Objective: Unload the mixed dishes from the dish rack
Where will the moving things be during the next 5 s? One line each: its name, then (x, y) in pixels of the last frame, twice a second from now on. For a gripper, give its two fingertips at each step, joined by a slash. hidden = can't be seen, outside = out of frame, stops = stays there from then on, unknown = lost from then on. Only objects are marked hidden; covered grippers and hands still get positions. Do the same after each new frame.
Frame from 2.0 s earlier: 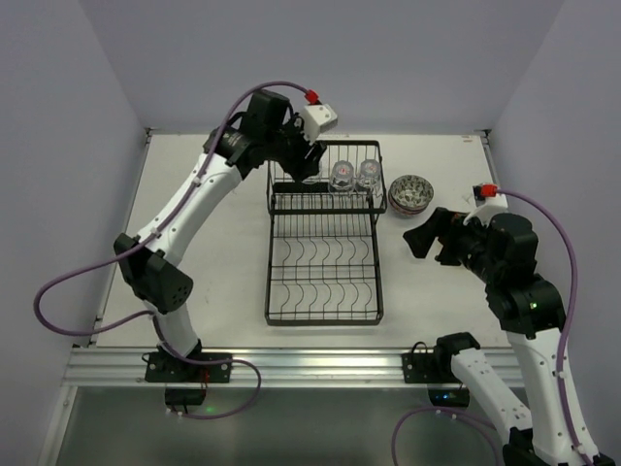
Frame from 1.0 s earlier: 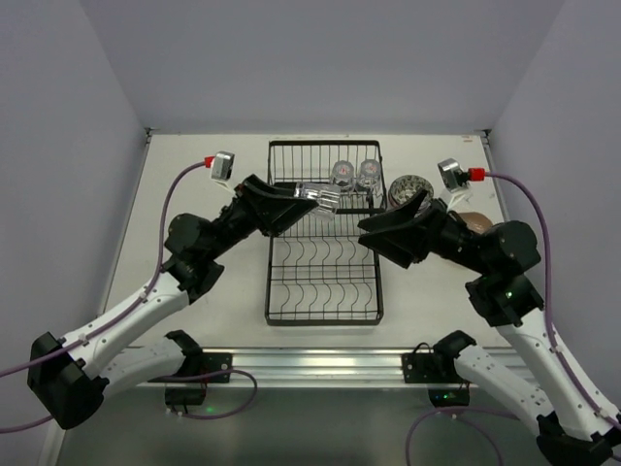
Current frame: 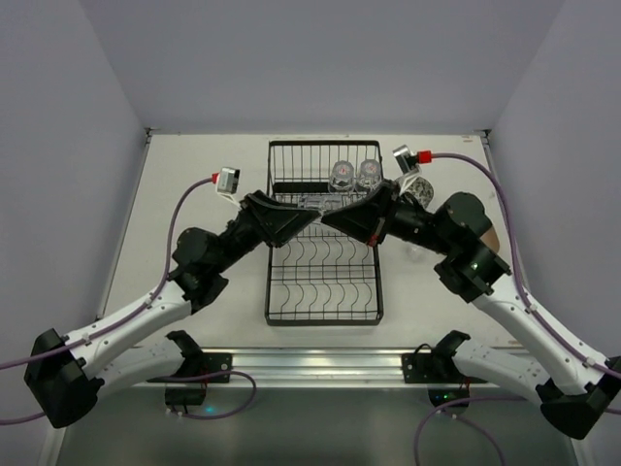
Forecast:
clear drinking glass: (321, 207) (415, 217) (431, 260) (425, 262) stops
robot's left gripper: (317, 205)/(317, 209) (246, 184)/(269, 189) (208, 214)/(247, 219) (204, 227)/(243, 233) (201, 226)/(241, 232) (211, 211)/(250, 219) (302, 135)/(335, 159) (330, 155)/(352, 180) (335, 163)/(351, 181) (337, 163)/(348, 175) (322, 149)/(334, 161)
robot's right gripper: (327, 218)/(327, 218) (418, 215)/(418, 215) (418, 263)/(419, 263) (415, 259)/(415, 259) (412, 263)/(413, 263) (408, 254)/(428, 258) (416, 223)/(446, 226) (409, 238)/(436, 236) (408, 240)/(435, 236) (408, 240)/(435, 236) (399, 241)/(420, 228)

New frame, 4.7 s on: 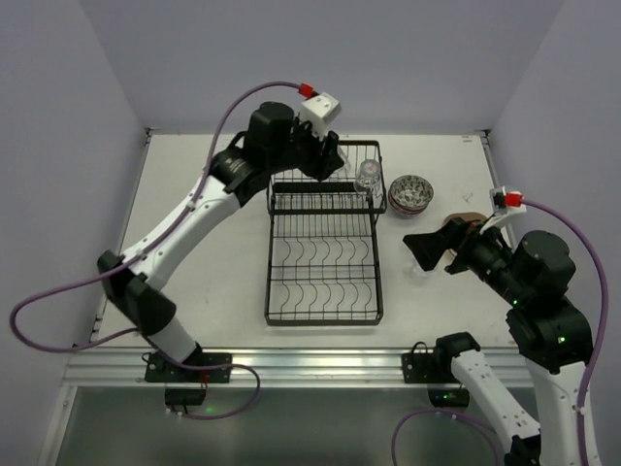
clear drinking glass: (335, 161) (329, 203) (333, 216) (336, 213) (368, 217) (414, 254) (435, 282) (425, 286) (424, 282) stops
robot's left gripper: (329, 150)/(343, 161) (321, 192)/(324, 204) (328, 207)/(325, 220) (331, 206)/(329, 218) (293, 191)/(305, 210) (234, 212)/(269, 224) (233, 240)/(267, 254) (231, 242)/(264, 257) stops
robot's right gripper: (408, 237)/(437, 232) (391, 236)/(396, 220) (365, 235)/(364, 225) (338, 229)/(337, 228) (370, 219)/(371, 219) (423, 257)/(423, 257) (423, 285)/(423, 285) (414, 284)/(414, 284) (413, 279)/(414, 279) (415, 275)/(416, 276) (413, 275)/(420, 277)

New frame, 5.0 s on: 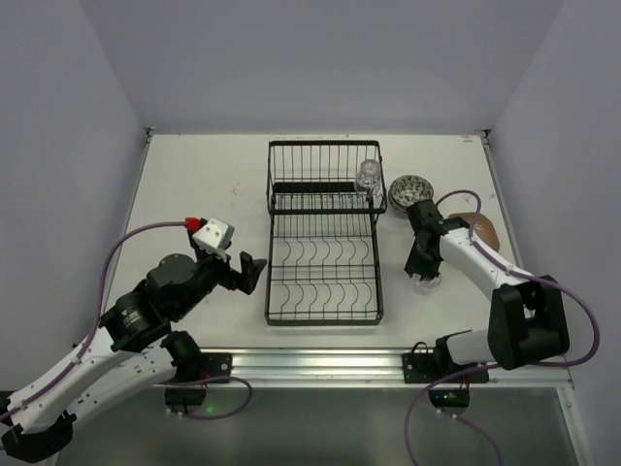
clear drinking glass: (369, 176) (369, 176) (369, 176) (369, 176) (369, 176) (369, 176) (369, 176) (364, 166) (343, 150) (342, 206) (349, 217)
robot's left gripper: (233, 243)/(266, 260) (234, 243)/(266, 260) (239, 244)/(270, 262) (273, 189)/(307, 211) (342, 138)/(363, 166) (363, 158)/(374, 186) (372, 167)/(377, 182) (368, 162)/(375, 178) (337, 109)/(352, 125) (338, 199)/(340, 212) (341, 204)/(341, 218)
robot's right gripper: (413, 275)/(420, 277) (418, 273)/(425, 276) (416, 267)/(434, 275) (423, 230)/(455, 241) (410, 249)/(436, 247) (406, 255)/(432, 251) (406, 256)/(432, 251) (405, 256)/(431, 250) (406, 251)/(429, 244) (377, 248)/(375, 236) (360, 246)/(357, 236)

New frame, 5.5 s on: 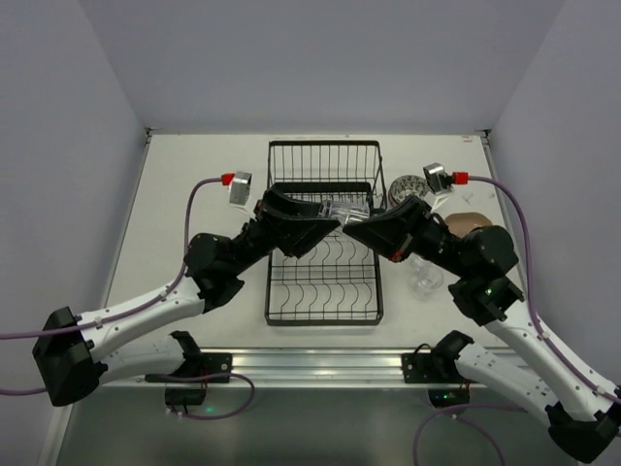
clear drinking glass: (345, 217) (398, 221) (437, 248) (467, 277) (460, 284) stops
robot's left gripper: (337, 207)/(338, 219) (267, 185)/(290, 199) (207, 231)/(245, 237) (204, 242)/(242, 249) (205, 243)/(242, 252) (207, 244)/(243, 253) (203, 242)/(241, 249) (168, 226)/(208, 219) (154, 224)/(196, 216) (148, 226)/(191, 219) (146, 227)/(188, 219)
robot's right gripper: (347, 230)/(347, 230) (408, 219)/(409, 219) (469, 253)/(469, 253) (454, 276)/(454, 276) (450, 279)/(451, 279) (446, 274)/(455, 282) (461, 214)/(490, 240) (476, 236)/(518, 245) (454, 267)/(493, 267) (479, 266)/(522, 270) (474, 267)/(516, 270)

